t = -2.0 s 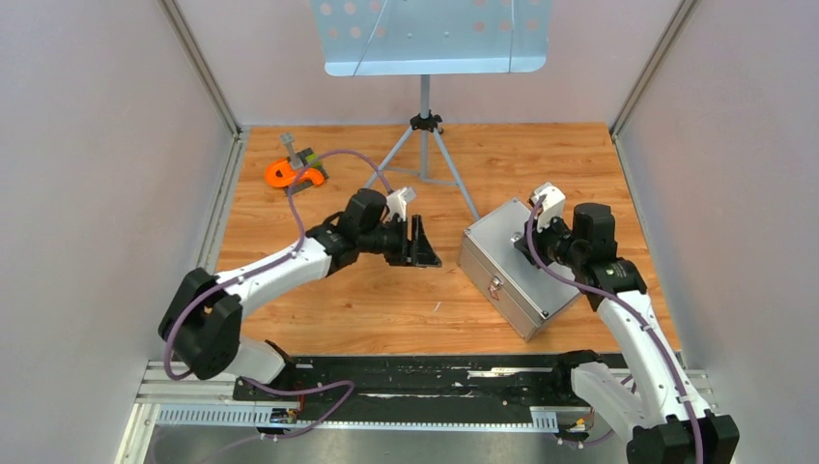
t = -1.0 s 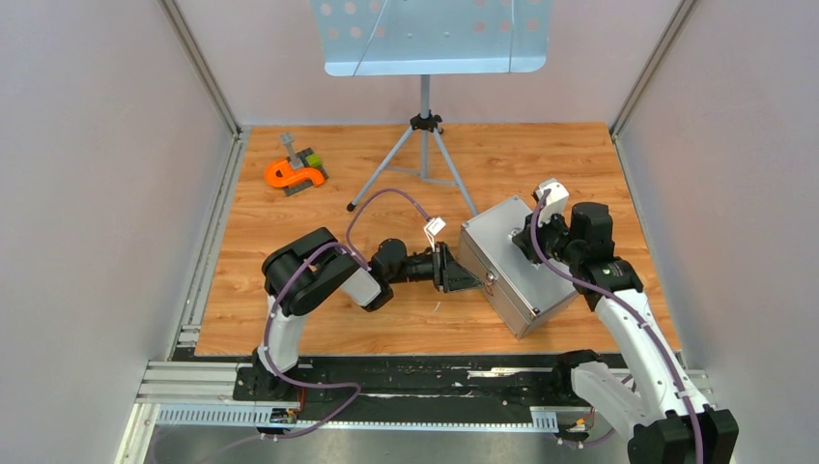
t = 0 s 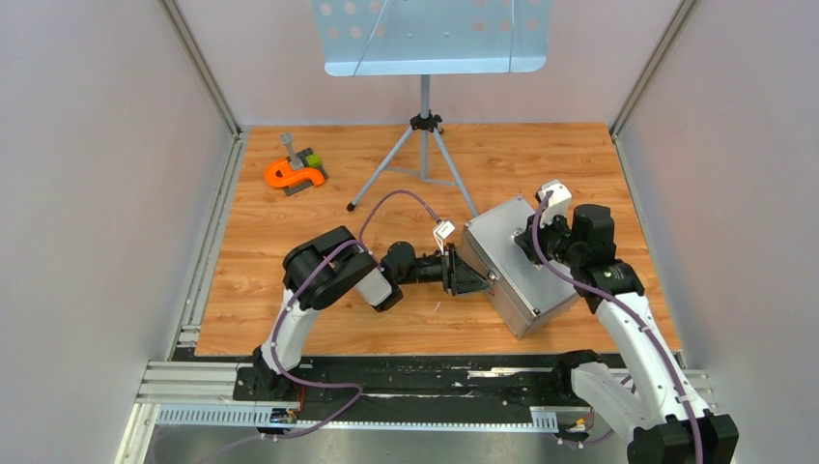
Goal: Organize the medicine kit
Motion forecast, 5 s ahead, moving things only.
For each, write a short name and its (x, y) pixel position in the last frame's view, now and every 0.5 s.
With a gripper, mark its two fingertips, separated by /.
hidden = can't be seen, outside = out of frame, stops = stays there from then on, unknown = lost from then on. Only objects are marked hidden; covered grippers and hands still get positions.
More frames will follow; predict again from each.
robot's right gripper: (515, 239)/(518, 237) (515, 239)/(518, 237) (513, 249)/(531, 242) (518, 250)/(533, 240) (492, 278)/(501, 266) (485, 290)/(495, 274) (489, 302)/(497, 286) (491, 298)/(495, 289) (488, 296)/(493, 286) (489, 291)/(491, 286) (487, 289)/(491, 281)

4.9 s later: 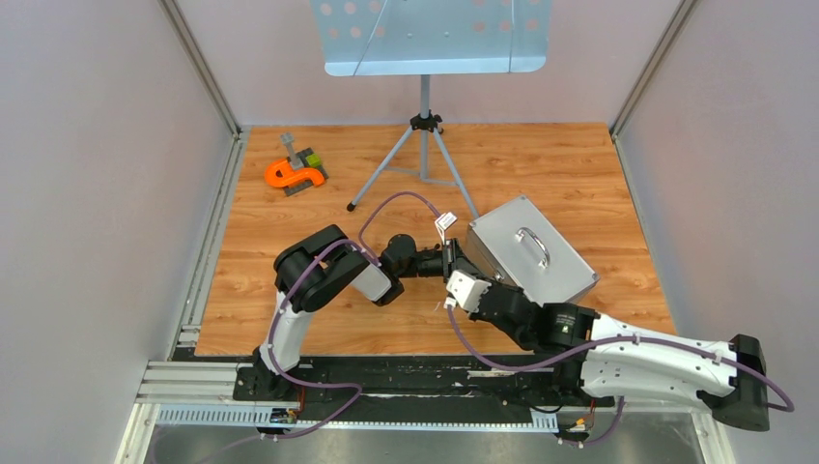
robot's left gripper: (492, 281)/(493, 281) (491, 278)/(492, 277) (491, 277)/(492, 276) (499, 267)/(499, 267) (497, 264)/(497, 264) (470, 238)/(470, 238) (467, 250)/(467, 250) (466, 257)/(466, 257) stops
robot's right gripper: (486, 292)/(490, 283) (490, 283)/(491, 281) (490, 282)/(492, 278) (491, 258)/(501, 250) (495, 265)/(498, 264) (497, 287)/(498, 287) (499, 281)/(500, 281) (499, 274)/(500, 274) (492, 273)/(493, 273) (486, 280)/(487, 280) (490, 280)/(491, 280)

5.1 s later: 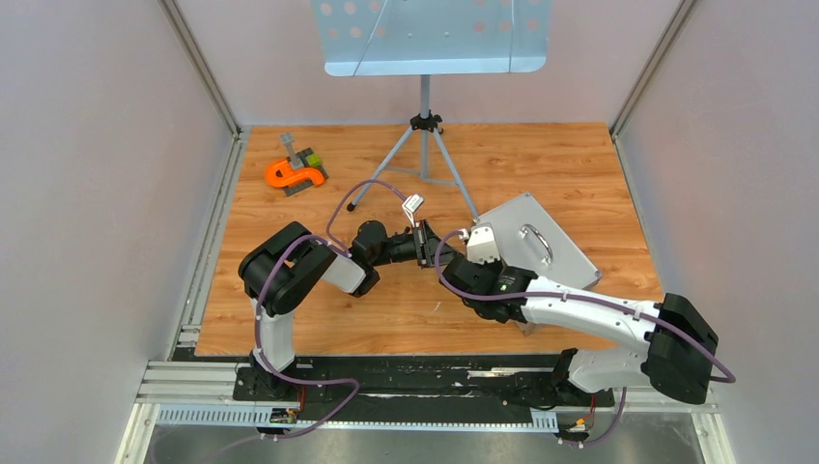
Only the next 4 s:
silver metal medicine case: (534, 263) (534, 263) (532, 263) (531, 263) (531, 263) (521, 270) (509, 273) (502, 274) (502, 274)
robot's left gripper: (465, 257)/(466, 257) (464, 257)/(465, 257) (461, 256)/(462, 255) (450, 244)/(452, 245) (439, 250)/(442, 250) (439, 250)/(442, 251) (434, 245)/(436, 246) (406, 226)/(409, 226) (328, 196)/(364, 198)
robot's right gripper: (490, 280)/(492, 279) (493, 279)/(494, 279) (479, 257)/(481, 257) (532, 216)/(567, 220) (532, 234)/(540, 232) (522, 243)/(525, 240) (494, 253)/(495, 249) (507, 221)/(546, 198) (567, 187)/(608, 205)

